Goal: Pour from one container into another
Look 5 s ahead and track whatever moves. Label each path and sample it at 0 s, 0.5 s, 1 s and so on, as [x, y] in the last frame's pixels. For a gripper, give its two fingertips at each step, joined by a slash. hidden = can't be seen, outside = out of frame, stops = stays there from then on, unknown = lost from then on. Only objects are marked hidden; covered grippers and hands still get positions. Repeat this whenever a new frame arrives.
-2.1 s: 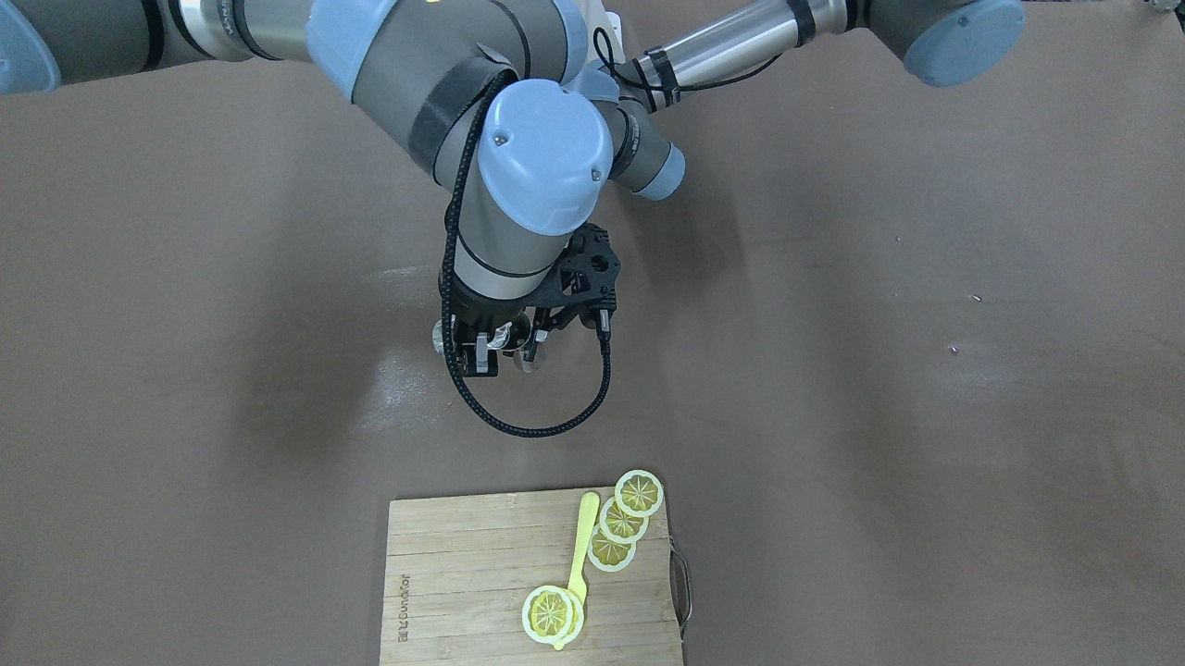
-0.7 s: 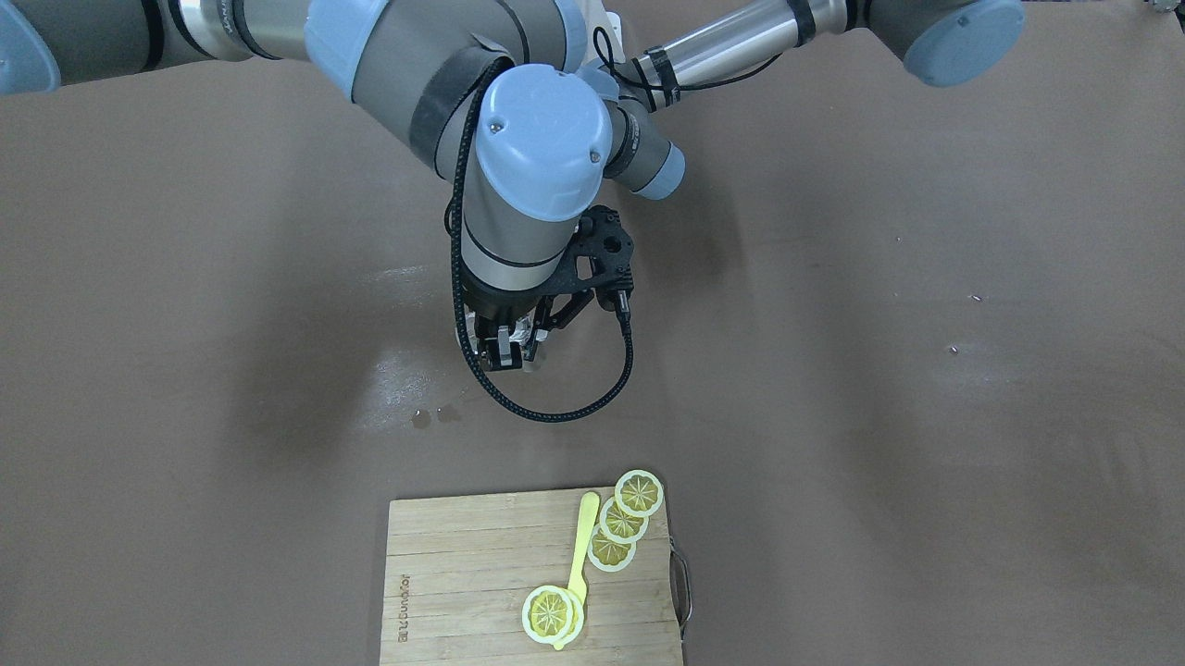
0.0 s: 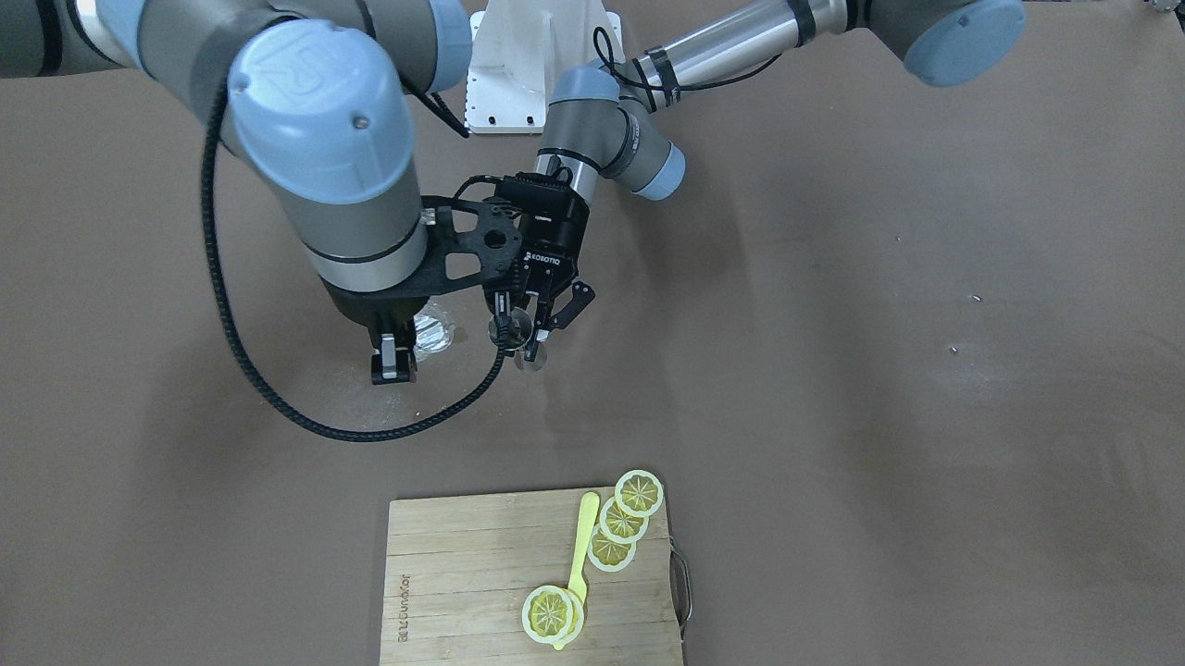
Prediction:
small clear glass cup: [426, 331] [340, 328] [290, 332] [239, 337] [243, 339] [250, 341] [257, 344] [307, 335] [321, 332] stops
steel double-cone jigger: [530, 344] [563, 342] [637, 337] [712, 331] [822, 331] [934, 331] [1046, 331] [1075, 305] [1073, 293] [1066, 285] [1061, 282]
robot's left gripper: [527, 364]/[511, 360] [572, 371]/[556, 367] [641, 360]/[624, 355] [717, 359]/[700, 355] [853, 362]/[835, 357] [995, 362]/[975, 358] [1053, 352]/[1035, 349] [1079, 322]/[1063, 321] [1084, 308]/[1069, 309] [1068, 299]/[1055, 301] [1073, 298]/[1060, 301]
robot's right gripper: [407, 324]/[409, 369] [324, 313]/[324, 356] [289, 314]/[289, 354] [245, 331]/[245, 369] [222, 351]/[221, 387] [224, 345]/[219, 380] [269, 337]/[262, 371] [322, 326]/[316, 359] [336, 321]/[330, 353] stops

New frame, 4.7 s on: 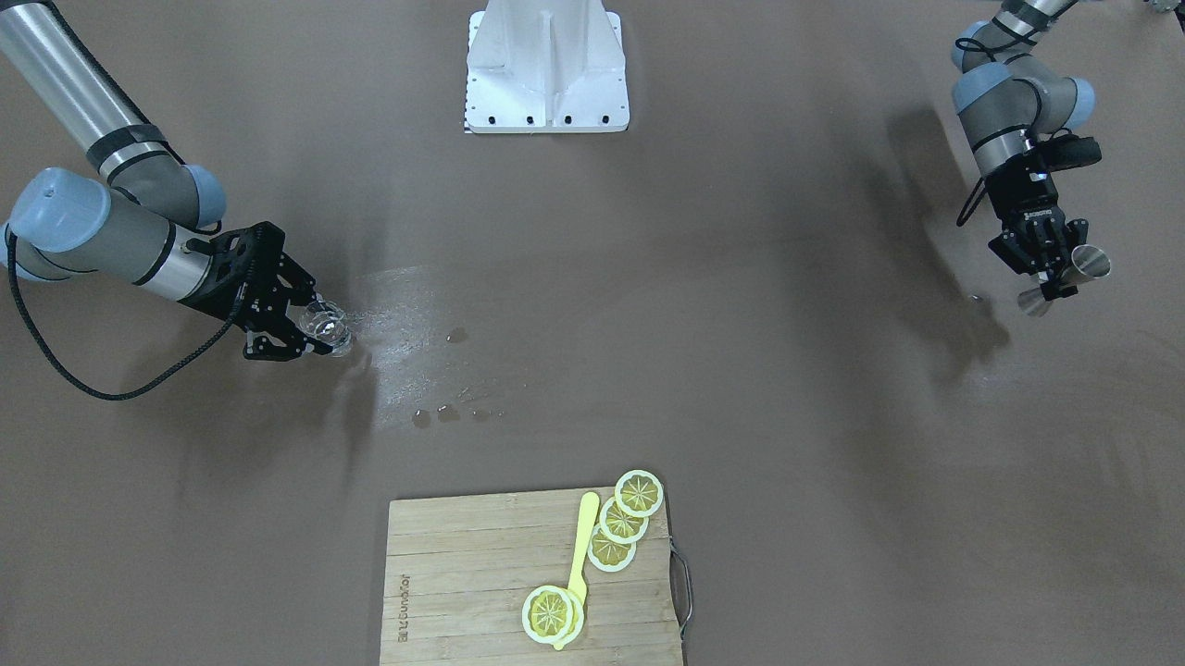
robot's left gripper: [1070, 297]/[1056, 300] [1068, 299]/[1055, 302] [1059, 300]/[1047, 303] [1056, 301]/[1044, 304] [1057, 300]/[1041, 304] [1067, 291]/[1024, 302] [1086, 273]/[1031, 288] [1095, 253]/[1038, 266] [1082, 229]/[1018, 242] [1021, 228]/[952, 241] [992, 244]/[918, 248]
robot's right gripper: [337, 321]/[332, 352] [338, 321]/[333, 352] [338, 311]/[328, 361] [340, 305]/[329, 364] [342, 308]/[330, 367] [347, 300]/[329, 363] [325, 316]/[288, 385] [249, 365]/[182, 441] [120, 419]/[16, 500] outside outside

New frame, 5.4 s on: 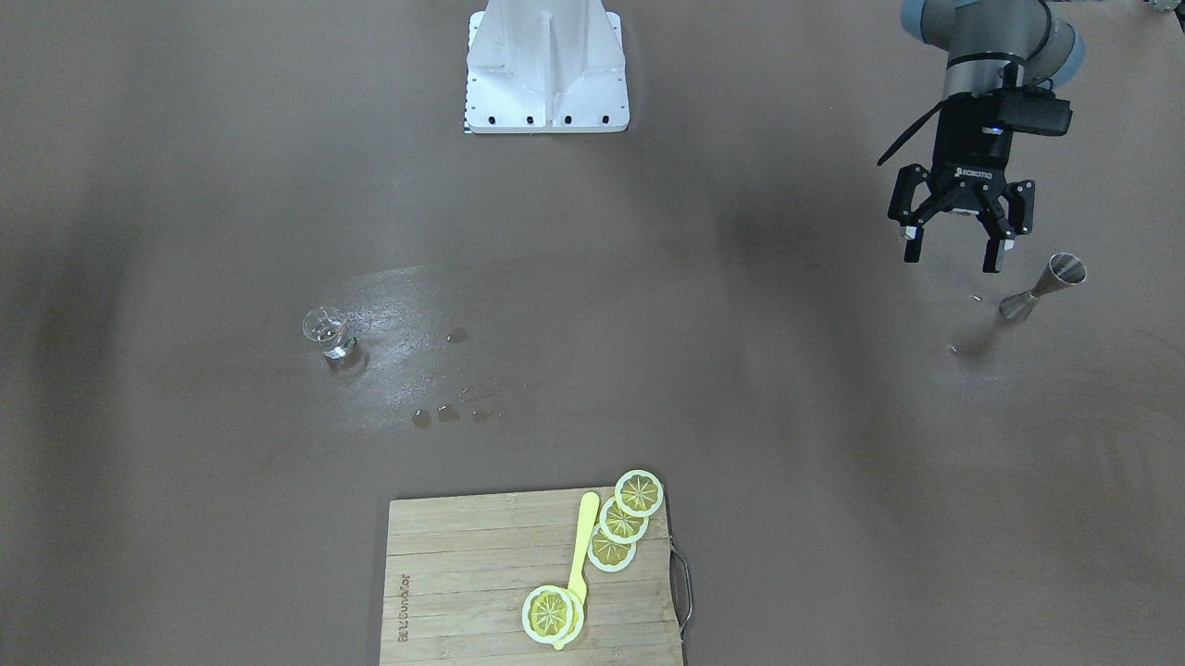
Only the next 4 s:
robot's left gripper: [989, 274]/[915, 265] [1046, 308]/[973, 299] [1152, 303]/[1076, 303] outside outside outside outside outside outside

